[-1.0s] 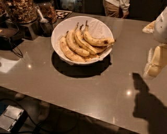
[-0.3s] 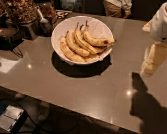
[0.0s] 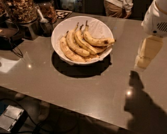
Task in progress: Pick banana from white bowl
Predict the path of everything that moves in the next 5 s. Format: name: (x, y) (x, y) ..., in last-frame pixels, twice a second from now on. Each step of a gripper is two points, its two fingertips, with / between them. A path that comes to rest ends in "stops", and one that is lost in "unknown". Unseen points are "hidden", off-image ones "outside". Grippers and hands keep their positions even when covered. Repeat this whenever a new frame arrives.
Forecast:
robot gripper: (138, 70)/(142, 25) (127, 62)/(134, 22) (117, 58)/(124, 19) (107, 53)/(113, 18) (101, 50)/(107, 17) (95, 46)/(101, 18) (93, 43)/(98, 20) (92, 45)/(97, 26) (93, 46)/(98, 29) (94, 46)/(98, 31) (93, 47)/(98, 32)

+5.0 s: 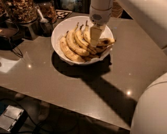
spotted yellow banana: (97, 40) (97, 40) (97, 40) (97, 40) (97, 40) (97, 40) (97, 38) (97, 36) (99, 31) (101, 30) (105, 33)
robot gripper: (93, 47)/(98, 32) (94, 46)/(98, 33) (95, 45)/(99, 35) (95, 46)/(99, 36) (95, 48)/(98, 37) (95, 47)/(97, 39) (95, 45)/(98, 37) (96, 42)/(98, 35) (99, 37)/(100, 30) (100, 36)/(101, 29) (105, 39)/(105, 31)

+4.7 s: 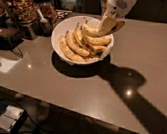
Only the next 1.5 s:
spotted yellow banana: (101, 29) (108, 34) (114, 40) (118, 43)
robot gripper: (101, 36)/(101, 29) (107, 40)/(107, 33) (113, 45)/(112, 37) (117, 48)/(116, 40)

